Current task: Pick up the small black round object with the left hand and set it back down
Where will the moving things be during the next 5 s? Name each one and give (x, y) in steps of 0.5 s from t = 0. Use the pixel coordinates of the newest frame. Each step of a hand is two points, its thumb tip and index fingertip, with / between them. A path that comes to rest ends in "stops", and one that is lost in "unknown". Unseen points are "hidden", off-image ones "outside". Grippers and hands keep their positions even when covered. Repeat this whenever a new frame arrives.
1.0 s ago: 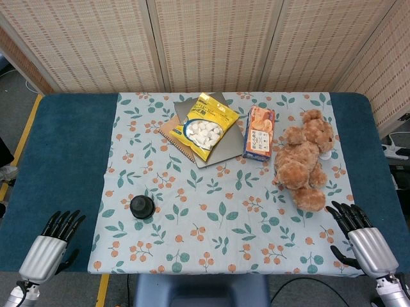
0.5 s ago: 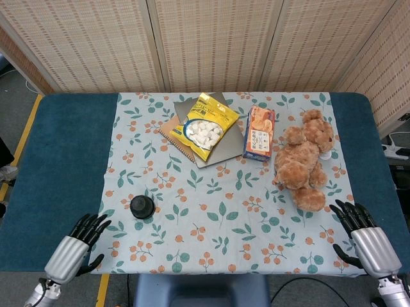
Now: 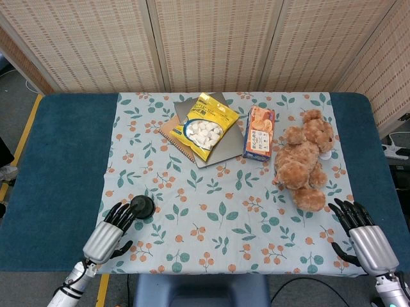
black domed cup lid: (142, 207) (142, 207) (142, 207) (142, 207) (142, 207) (142, 204) (142, 203) (140, 199) (124, 182) (123, 181) (114, 183)
black round base: (142, 207) (142, 207) (142, 207) (142, 207) (142, 207) (143, 205) (143, 204) (142, 199) (127, 180) (127, 180) (116, 183)
left robot hand: (132, 242)/(142, 208) (138, 232)/(148, 200) (139, 229)/(150, 198) (143, 227)/(154, 196) (143, 223)/(153, 193) (142, 218)/(152, 189) (143, 216)/(151, 189) (144, 211)/(143, 182) (119, 191)/(122, 168) (118, 190)/(122, 165) (113, 194)/(118, 167)

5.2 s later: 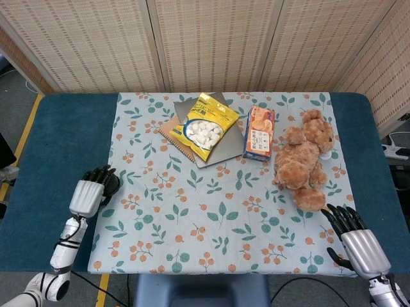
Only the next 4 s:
black domed cup lid: (108, 185) (119, 193) (129, 196) (131, 202) (133, 203) (133, 203) (131, 197) (114, 189) (106, 192)
black round base: (109, 185) (120, 193) (129, 197) (132, 202) stops
left robot hand: (110, 196)/(115, 169) (122, 202)/(128, 177) (130, 210)/(137, 182) (135, 216)/(141, 186) (132, 215)/(139, 188) (132, 215)/(138, 194) (129, 209)/(135, 188) (114, 200)/(118, 179) (105, 203)/(111, 174)

